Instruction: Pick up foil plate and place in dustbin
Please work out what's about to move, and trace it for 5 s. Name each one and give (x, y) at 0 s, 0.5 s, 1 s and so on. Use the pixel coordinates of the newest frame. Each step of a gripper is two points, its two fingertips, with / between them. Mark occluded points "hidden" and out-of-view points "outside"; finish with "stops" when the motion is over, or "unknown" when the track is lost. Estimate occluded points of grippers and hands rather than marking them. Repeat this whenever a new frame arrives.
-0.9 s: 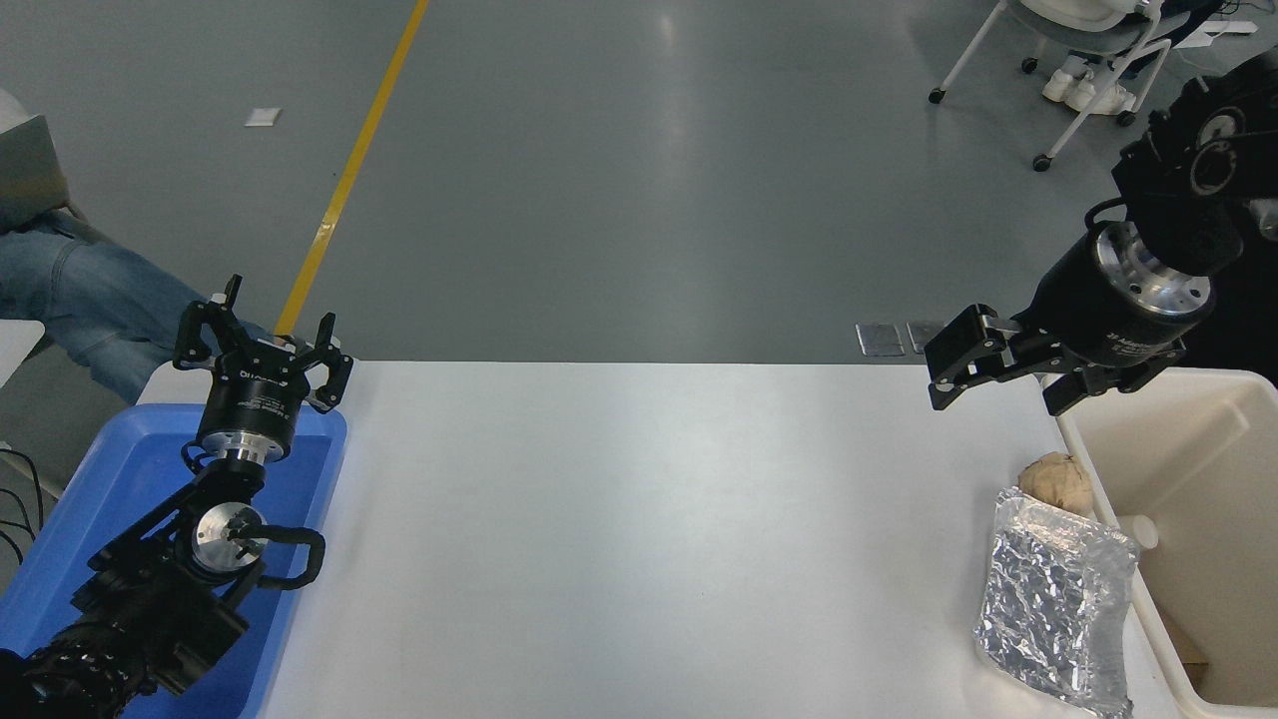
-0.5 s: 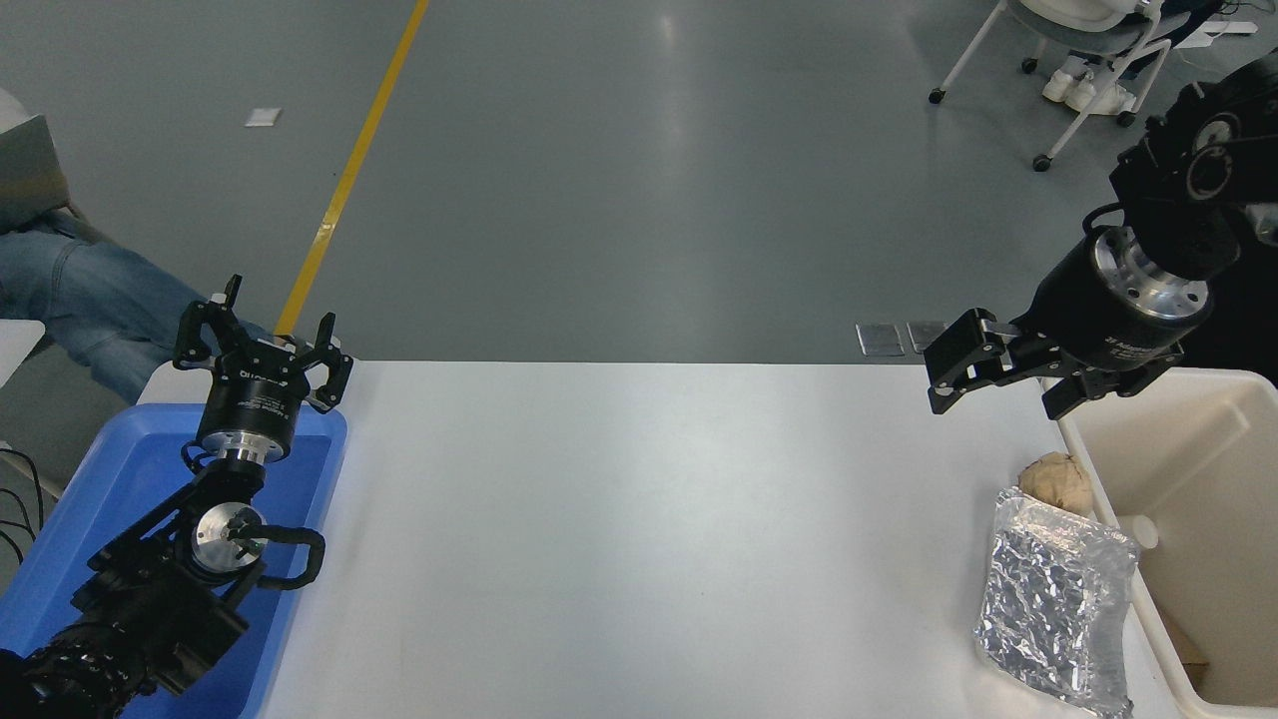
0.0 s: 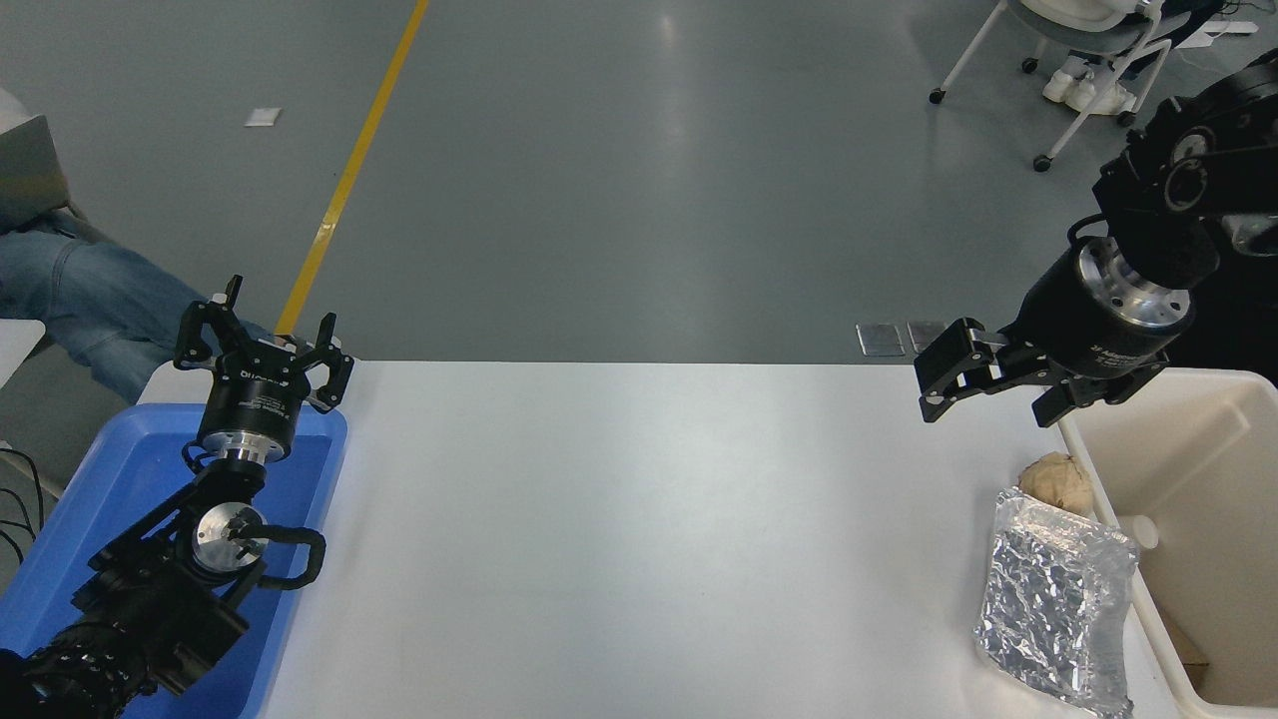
silver foil plate: (1054, 601) (1054, 601) (1054, 601) (1054, 601) (1054, 601) (1055, 602) (1060, 604) (1070, 607) (1062, 565) (1064, 411) (1083, 280)
robot's right gripper: (940, 414)/(1045, 418) (955, 401)/(1060, 409) (1027, 421)/(1135, 452) (1094, 481)/(1202, 521) (1109, 566)/(1212, 606) (1103, 601)/(1196, 645) (1137, 633)/(1162, 644) (1116, 632)/(1116, 632) (1117, 574)/(1117, 574) (1112, 416)/(1112, 416) (1122, 275)/(1122, 275)

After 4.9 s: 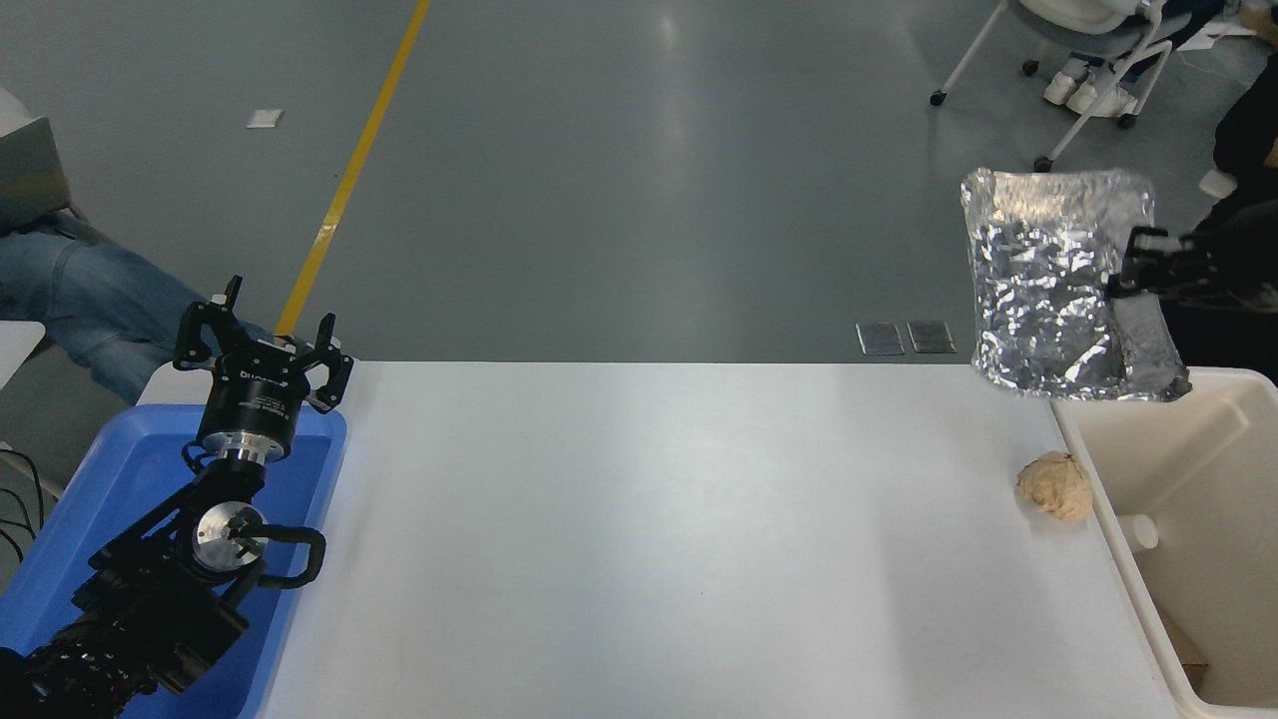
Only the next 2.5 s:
silver foil plate: (1068, 286) (1144, 255) (1222, 295) (1260, 391) hidden hidden
robot's right gripper: (1119, 291)/(1119, 291) (1190, 260)/(1190, 260) outside outside outside (1174, 280)/(1259, 323)

